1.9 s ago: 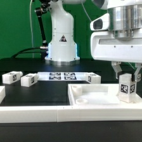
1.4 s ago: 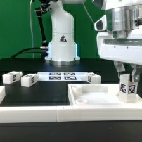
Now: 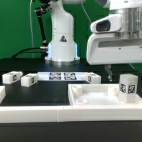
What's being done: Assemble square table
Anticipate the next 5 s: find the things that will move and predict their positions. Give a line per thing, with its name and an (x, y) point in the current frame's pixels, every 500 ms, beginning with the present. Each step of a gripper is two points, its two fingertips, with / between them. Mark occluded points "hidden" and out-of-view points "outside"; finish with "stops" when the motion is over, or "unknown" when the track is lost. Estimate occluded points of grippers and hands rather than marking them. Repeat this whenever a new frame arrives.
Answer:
gripper: (116, 80)/outside (117, 82)/outside (122, 81)/(135, 79) (123, 81)/(134, 79) (123, 81)/(135, 80) (124, 80)/(135, 81) (126, 80)/(135, 82) (121, 79)/(141, 83) (117, 81)/outside (115, 81)/outside (116, 82)/(140, 79)

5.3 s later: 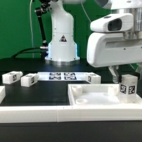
gripper: (121, 82)/(135, 80) (122, 81)/(133, 80) (122, 80)/(134, 81) (124, 80)/(134, 81) (126, 80)/(135, 81) (124, 79)/(138, 82) (120, 80)/outside (118, 81)/outside (117, 83)/outside (117, 84)/(137, 79) (121, 83)/(132, 80)

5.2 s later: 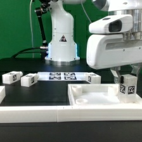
white table leg with markers: (128, 89) (128, 89) (125, 89) (121, 89) (120, 89) stops
white square tabletop: (100, 96) (100, 96) (99, 96) (97, 95) (96, 95) stops
gripper: (122, 83)/(131, 81) (122, 82)/(133, 81) (121, 82)/(133, 82) (115, 81)/(128, 82) (113, 76)/(139, 77) (114, 71)/(141, 71) (113, 71)/(141, 71) (113, 68)/(139, 68) (106, 69)/(130, 68) (103, 67)/(123, 66) (105, 68)/(123, 66)

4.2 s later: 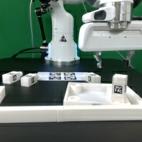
gripper: (104, 67)/(125, 66) (102, 67)/(122, 66) (105, 68)/(122, 66) (102, 68)/(118, 67) (98, 70)/(114, 68) (93, 72)/(109, 69) (93, 74)/(109, 71) (89, 76)/(106, 73) (89, 79)/(105, 76) (88, 81)/(104, 78) (91, 80)/(101, 79)

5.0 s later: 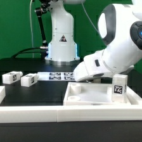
white table leg with markers: (93, 78) (90, 72) (87, 65) (83, 60) (82, 59) (79, 61) (75, 64) (72, 65) (71, 65) (69, 67) (64, 69)
gripper: (91, 80)/(101, 79) (92, 80)/(99, 79) (87, 68)/(94, 66) (82, 64)/(90, 63) (79, 56)/(88, 54) (77, 59)/(86, 57) (73, 57)/(83, 57) (67, 58)/(77, 58) (66, 59)/(76, 58) (66, 61)/(76, 60) (56, 61)/(67, 62)

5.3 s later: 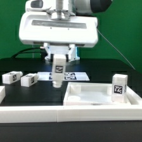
white table leg with markers: (120, 89) (120, 89) (120, 89) (120, 89) (120, 89) (120, 89) (120, 89) (120, 89) (117, 88) stops
white square tabletop: (95, 95) (95, 95) (95, 95) (95, 95) (95, 95) (95, 95) (95, 95) (95, 95) (93, 94) (92, 94) (92, 94)
white table leg with markers: (59, 70) (65, 70) (72, 71) (74, 71) (75, 74) (71, 78) (73, 80) (76, 82) (75, 85) stops
gripper: (53, 61)/(64, 61) (63, 60)/(75, 60) (65, 61)/(77, 61) (68, 62)/(80, 61) (68, 65)/(80, 65) (64, 68)/(77, 68) (67, 70)/(79, 71) (69, 73)/(81, 73) (69, 76)/(81, 76) (68, 77)/(80, 78) (61, 77)/(87, 79)

